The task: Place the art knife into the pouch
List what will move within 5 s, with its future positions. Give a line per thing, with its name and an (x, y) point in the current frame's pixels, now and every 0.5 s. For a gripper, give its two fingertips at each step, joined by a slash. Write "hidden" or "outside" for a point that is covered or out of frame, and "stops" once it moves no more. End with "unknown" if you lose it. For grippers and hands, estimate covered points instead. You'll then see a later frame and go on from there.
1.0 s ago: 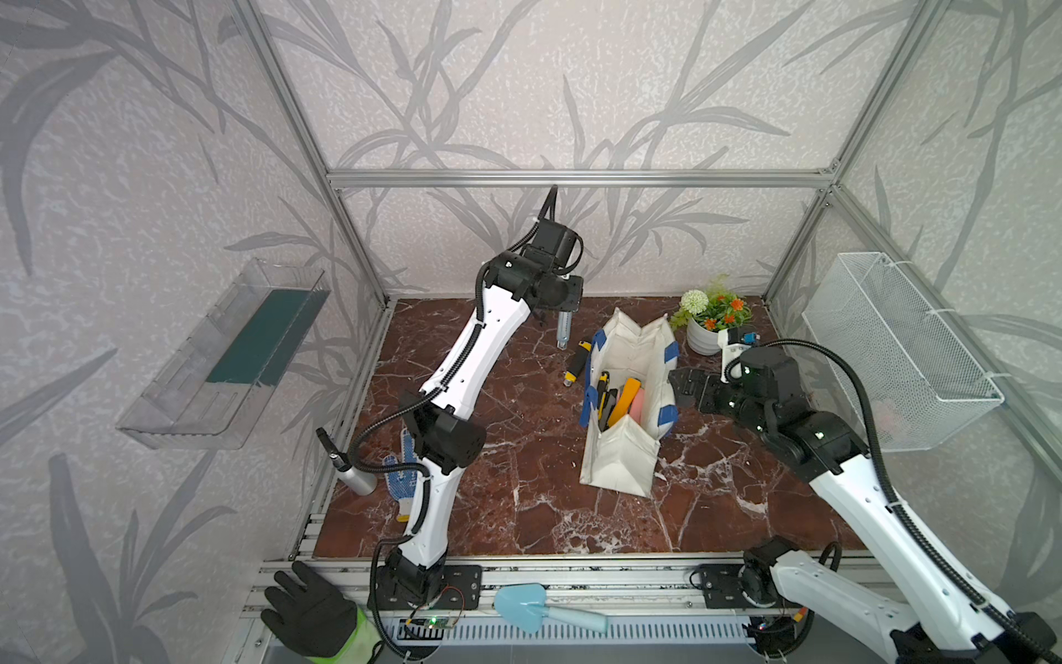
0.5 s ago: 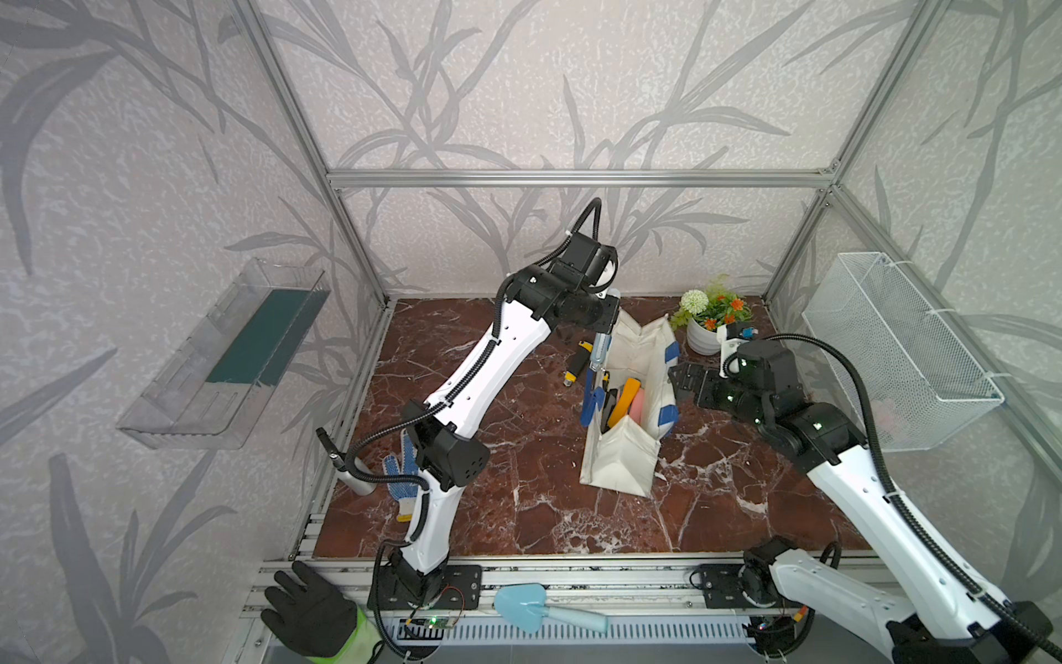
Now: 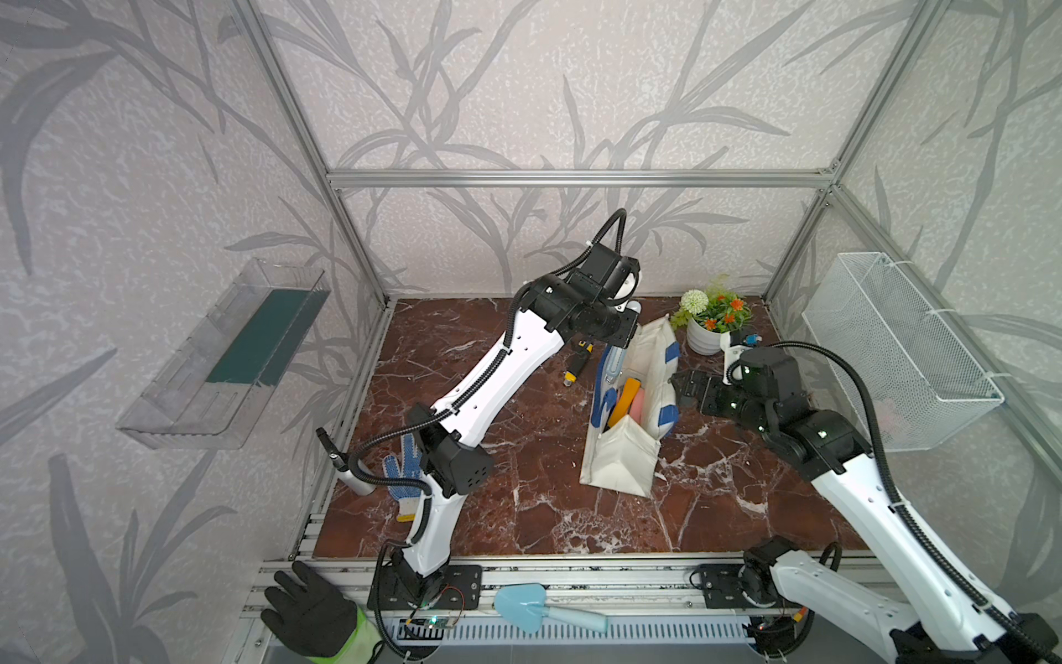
grey-blue art knife: (617, 342) (628, 327) (635, 347) (630, 380) (627, 400) stops
black and yellow art knife: (577, 362) (577, 362) (577, 362) (577, 362) (577, 362) (577, 362) (577, 362) (577, 362) (575, 360) (564, 354) (544, 345)
robot's left gripper: (623, 328)/(631, 331) (631, 312)/(638, 315) (638, 329)/(654, 335) (613, 308)/(652, 325) (530, 278)/(570, 282) (532, 308)/(556, 306) (552, 337)/(573, 335) (570, 357)/(591, 360) (568, 360)/(585, 365) (562, 358)/(571, 360) (542, 349)/(551, 350)

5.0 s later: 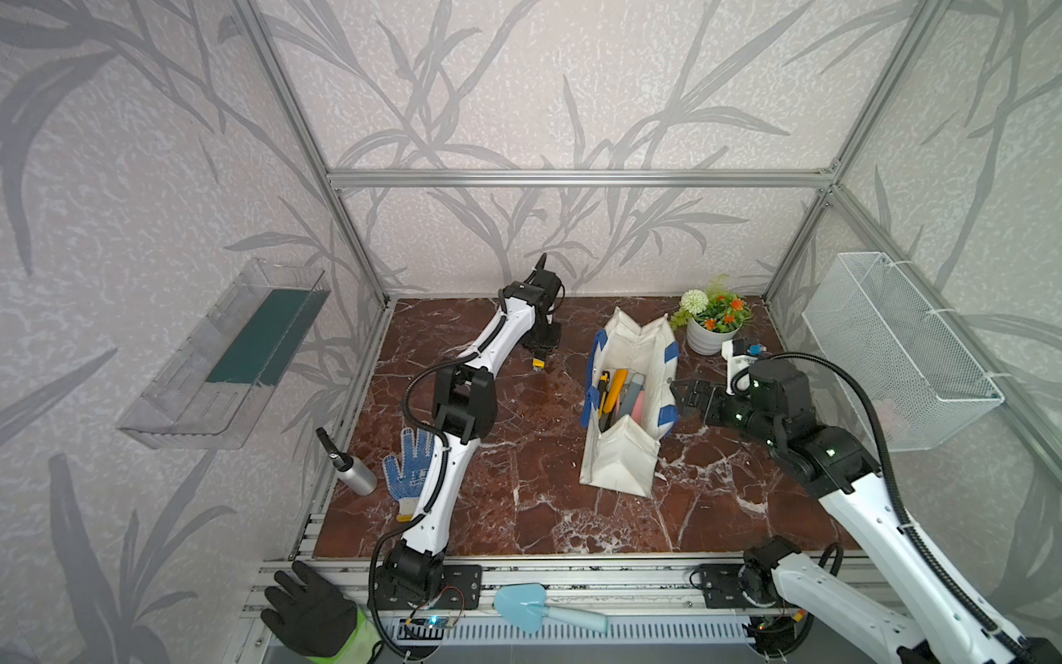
black and yellow art knife: (544, 345) (554, 320) (594, 307) (610, 332) (622, 364) (619, 393) stops
robot's left gripper: (542, 349)/(551, 350) (554, 319)/(564, 320) (591, 308)/(602, 312) (621, 339)/(631, 343) (622, 368)/(632, 372) (609, 341)/(641, 356) (555, 297)/(600, 316) (427, 349)/(474, 341) (415, 379)/(456, 370) (404, 397)/(441, 387) (401, 395)/(441, 383)
robot's right gripper: (672, 385)/(712, 391) (669, 387)/(708, 395) (668, 385)/(706, 394) (673, 388)/(711, 397) (673, 391)/(712, 400) (671, 393)/(710, 401) (674, 384)/(716, 387) (690, 377)/(736, 382) (713, 388)/(759, 402) (710, 393)/(755, 403) (702, 389)/(745, 393)

